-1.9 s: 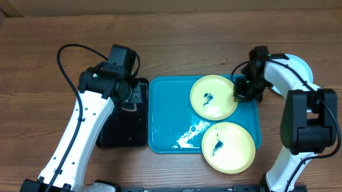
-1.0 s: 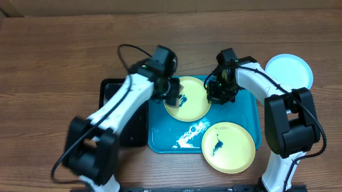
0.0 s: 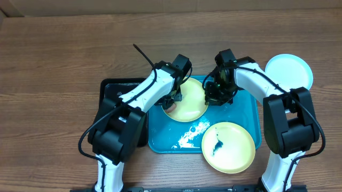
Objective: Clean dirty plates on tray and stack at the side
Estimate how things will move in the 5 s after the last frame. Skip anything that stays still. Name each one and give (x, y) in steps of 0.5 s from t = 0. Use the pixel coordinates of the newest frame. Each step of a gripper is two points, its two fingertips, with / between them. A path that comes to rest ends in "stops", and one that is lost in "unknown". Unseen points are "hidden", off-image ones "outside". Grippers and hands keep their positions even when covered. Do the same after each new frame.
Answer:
yellow plate: (185, 100) (189, 99) (189, 100) (186, 101) (184, 103) (189, 106) (189, 104) (188, 102) (189, 97) (191, 91) (194, 85)
pink and green sponge: (170, 105) (177, 102) (194, 101) (191, 99) (171, 102) (180, 110) (191, 107) (176, 97) (147, 96) (130, 96) (127, 93)
robot's left gripper: (163, 100)/(163, 100) (180, 96)/(180, 96) (195, 96)/(195, 96) (185, 95)/(185, 95) (163, 98)/(163, 98) (186, 109)/(187, 109) (193, 100)/(193, 100) (172, 87)/(173, 87) (141, 92)/(141, 92) (125, 86)/(126, 86) (126, 85)/(126, 85)
robot's right gripper: (207, 104)/(208, 104) (210, 105)/(210, 105) (211, 106)/(211, 106) (210, 107)/(210, 107) (207, 108)/(207, 108) (211, 108)/(211, 108) (211, 107)/(211, 107) (211, 107)/(211, 107) (210, 102)/(210, 102) (221, 81)/(221, 81) (220, 78)/(220, 78)

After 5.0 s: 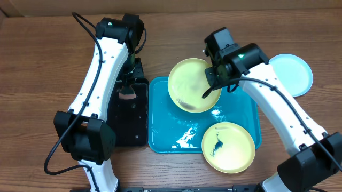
yellow plate: (194, 85) (197, 87) (198, 91) (203, 89) (204, 86) (202, 83) (194, 86) (192, 75) (239, 70) (287, 70) (289, 74)
robot's right gripper: (220, 78)/(220, 78) (220, 78)/(220, 78) (219, 80)/(219, 80) (217, 78)/(217, 78) (219, 72)/(219, 72) (215, 71)/(215, 71) (211, 77)/(212, 77) (211, 75)/(211, 75) (268, 73)/(269, 73) (307, 87)/(307, 87) (305, 86)/(307, 90)

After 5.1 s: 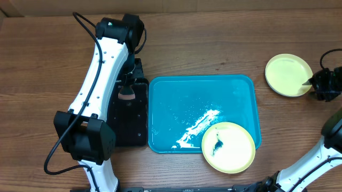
robot's right gripper: (303, 85)/(308, 94) (300, 58)/(311, 74) (278, 49)/(294, 67) (245, 69)/(271, 81) (242, 127)/(267, 141) (240, 148)/(258, 159) (236, 160)/(251, 172) (232, 158)/(245, 169) (230, 135)/(248, 148) (247, 147)/(264, 159) (244, 154)/(259, 167)

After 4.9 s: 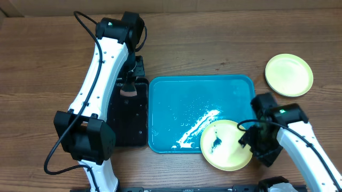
yellow plate: (227, 145) (227, 145) (227, 145) (226, 145) (221, 138) (209, 126) (201, 112) (195, 104) (193, 104) stops
pink and green sponge: (128, 90) (128, 90) (128, 90) (128, 90) (128, 90) (128, 90) (137, 85) (138, 95) (136, 112) (133, 109) (152, 99)
robot's left gripper: (128, 82)/(128, 82) (128, 81)/(128, 81) (128, 81)/(128, 81) (128, 82)/(128, 82) (128, 82)/(128, 82) (128, 82)/(128, 82) (134, 80)/(134, 80) (139, 84)/(139, 84) (133, 110)/(134, 110) (131, 102)/(131, 102) (145, 92)/(145, 92)
robot's right gripper: (244, 147)/(260, 160) (231, 155)/(248, 167) (232, 159)/(244, 170) (229, 155)/(242, 168) (236, 158)/(241, 163) (231, 139)/(231, 139) (221, 122)/(221, 122) (216, 112)/(216, 112) stops

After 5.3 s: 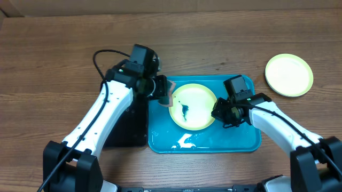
yellow plate: (192, 107) (190, 108) stops
pink and green sponge: (167, 93) (179, 95) (185, 101) (181, 110) (189, 118) (195, 115) (187, 109) (174, 106) (179, 115) (188, 126) (180, 117)
robot's left gripper: (165, 92)/(165, 92) (177, 91)/(177, 91) (182, 101)/(182, 101) (173, 109)/(173, 109) (195, 118)/(195, 118) (195, 112)/(195, 112) (178, 90)/(178, 90) (170, 97)/(170, 97) (194, 115)/(194, 115) (189, 122)/(189, 122) (165, 110)/(165, 110)
robot's right gripper: (215, 116)/(215, 116) (212, 116)/(212, 116) (209, 116)/(210, 116) (209, 117)/(209, 117) stops

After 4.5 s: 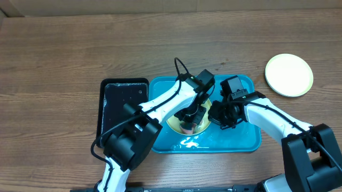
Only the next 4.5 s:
yellow plate: (189, 112) (188, 110) (187, 107) (191, 105) (189, 111) (188, 111) stops
pink and green sponge: (188, 126) (180, 117) (172, 108) (178, 104) (194, 118) (185, 110) (175, 101) (158, 103) (135, 112) (131, 118)
robot's left gripper: (189, 122)/(189, 122) (165, 110)/(165, 110) (167, 101)/(167, 101) (181, 97)/(181, 97) (198, 114)/(198, 114) (175, 117)/(175, 117) (169, 101)/(169, 101) (148, 93)/(148, 93) (126, 102)/(126, 102) (125, 113)/(129, 111)

